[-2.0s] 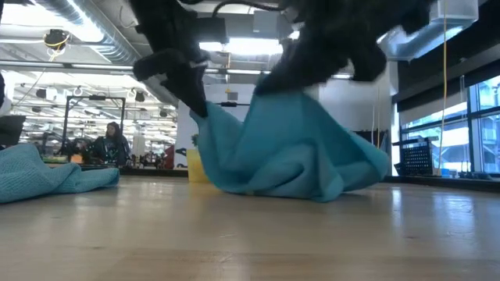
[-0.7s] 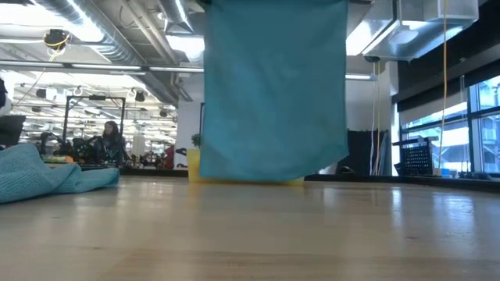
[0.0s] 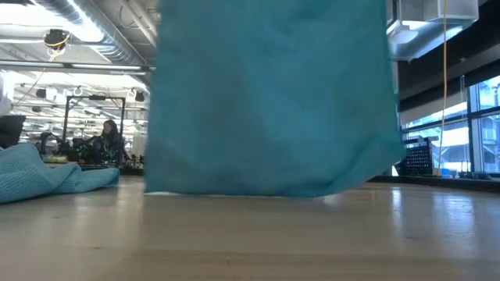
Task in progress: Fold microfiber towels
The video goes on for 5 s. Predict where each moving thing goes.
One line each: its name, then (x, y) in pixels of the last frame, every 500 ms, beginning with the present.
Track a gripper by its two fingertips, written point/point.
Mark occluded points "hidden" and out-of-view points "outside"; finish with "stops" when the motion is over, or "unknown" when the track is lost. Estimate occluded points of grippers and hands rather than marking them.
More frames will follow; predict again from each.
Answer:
teal microfiber towel: (270, 74) (258, 82) (258, 166) (258, 171) (258, 175) (258, 171) (257, 171) (253, 179) (244, 188) stops
robot's left gripper: outside outside (170, 77)/(170, 77) (178, 117)/(178, 117) (174, 124)/(174, 124) (155, 107)/(155, 107) (124, 120)/(124, 120) (177, 131)/(177, 131) (188, 137)/(188, 137) (193, 135)/(193, 135) (193, 135)/(193, 135)
robot's right gripper: outside outside (337, 97)/(337, 97) (325, 122)/(325, 122) (323, 124)/(323, 124) (335, 109)/(335, 109) (368, 121)/(368, 121) (329, 143)/(329, 143) (329, 121)/(328, 126) (383, 167)/(376, 170) (400, 206)/(399, 207)

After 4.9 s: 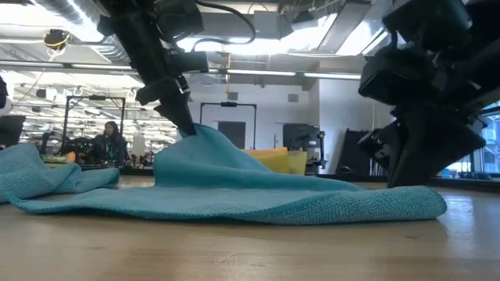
robot's right gripper: (398, 190)/(395, 191) (396, 194)/(394, 195) (470, 172)/(464, 174) (454, 166)/(449, 167) (414, 166)/(411, 167) (494, 225)/(488, 225) (363, 113)/(361, 114) (322, 151)/(324, 154) (306, 167)/(308, 173) (314, 179)/(312, 184) (314, 170)/(313, 171)

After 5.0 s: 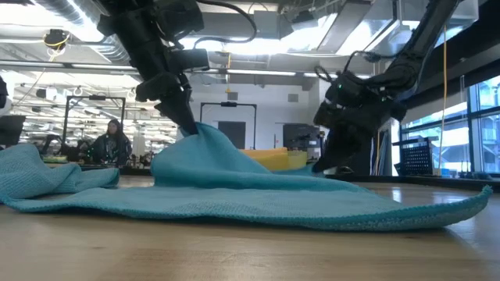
teal microfiber towel: (247, 192) (259, 177) (265, 161) (265, 155) (270, 162) (273, 178) (267, 191) stops
robot's left gripper: (195, 134)/(195, 134) (209, 110)/(209, 110) (193, 109)/(193, 109) (171, 99)/(171, 99) (148, 116)/(148, 116) (122, 173)/(122, 173) (146, 126)/(132, 126) (195, 149)/(191, 151) (180, 170)/(178, 172) (190, 174)/(189, 177) (192, 149)/(190, 150)
robot's right gripper: (314, 170)/(313, 171) (316, 117)/(316, 117) (328, 100)/(328, 100) (349, 75)/(349, 75) (389, 135)/(388, 135) (412, 150)/(410, 150) (407, 139)/(381, 146) (341, 144)/(335, 146) (359, 183)/(359, 183) (380, 188)/(380, 188) (349, 159)/(349, 159)

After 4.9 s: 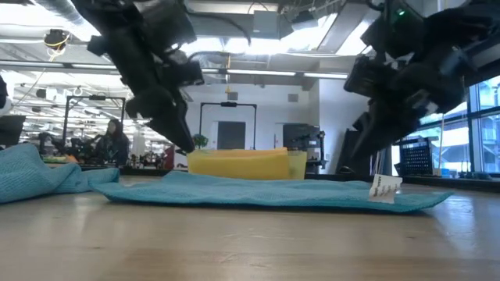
teal microfiber towel: (267, 193) (267, 192) (264, 192) (306, 201) (327, 202) (327, 202) (327, 202) (314, 200) (285, 200) (278, 200) (278, 200)
robot's left gripper: (192, 151)/(191, 153) (168, 173)/(168, 173) (185, 192)/(185, 192) (209, 176)/(209, 178) (241, 137)/(237, 138) (282, 129)/(278, 130) (326, 180)/(326, 180) (249, 239)/(249, 239) (208, 205)/(208, 205) (207, 151)/(193, 153) (182, 99)/(148, 102)
robot's right gripper: (356, 159)/(355, 160) (350, 188)/(350, 188) (376, 204)/(376, 204) (436, 208)/(434, 209) (439, 173)/(436, 175) (338, 150)/(338, 151) (306, 166)/(306, 166) (296, 187)/(296, 187) (314, 195)/(314, 195) (319, 143)/(317, 144) (399, 177)/(357, 164)

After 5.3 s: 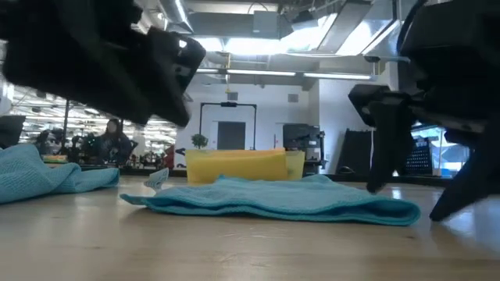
teal microfiber towel: (278, 200) (274, 199) (269, 196) (265, 181) (260, 171) (253, 170) (253, 170) (253, 171) (254, 172) (262, 172) (267, 174)
robot's left gripper: (180, 125)/(144, 125) (183, 82)/(161, 71) (183, 85)/(161, 75) (187, 103)/(166, 97) (188, 139)/(158, 142) (176, 143)/(154, 140) (182, 171)/(161, 177) (172, 164)/(156, 171) (166, 194)/(145, 199) (181, 199)/(176, 205) (182, 200)/(182, 200)
robot's right gripper: (434, 215)/(372, 189) (414, 223)/(359, 193) (381, 198)/(361, 188) (327, 163)/(327, 162) (298, 130)/(298, 130) (293, 133)/(293, 133) (293, 134)/(293, 134) (293, 134)/(293, 134) (293, 134)/(293, 134) (294, 134)/(294, 134) (309, 143)/(307, 143)

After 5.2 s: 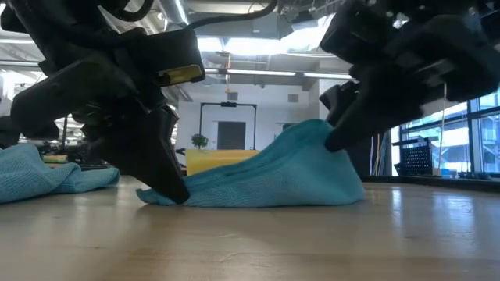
teal microfiber towel: (269, 174) (269, 174) (269, 174) (267, 150) (254, 140) (255, 167) (260, 178) (272, 180) (274, 183) (276, 184) (283, 185)
robot's left gripper: (183, 201)/(183, 201) (183, 201)/(183, 201) (182, 202)/(182, 202) (164, 151)/(164, 151) (157, 65)/(157, 65) (184, 139)/(184, 139) (192, 166)/(192, 166) (206, 162)/(204, 164) (212, 125)/(210, 127) (242, 149)/(239, 150) (237, 188)/(234, 190)
robot's right gripper: (330, 147)/(317, 149) (345, 194)/(317, 178) (326, 162)/(318, 155) (353, 124)/(352, 124) (373, 128)/(373, 128) (308, 144)/(308, 144) (304, 165)/(304, 164) (305, 168)/(307, 167) (299, 146)/(303, 144) (306, 163)/(304, 162) (306, 184)/(305, 181)

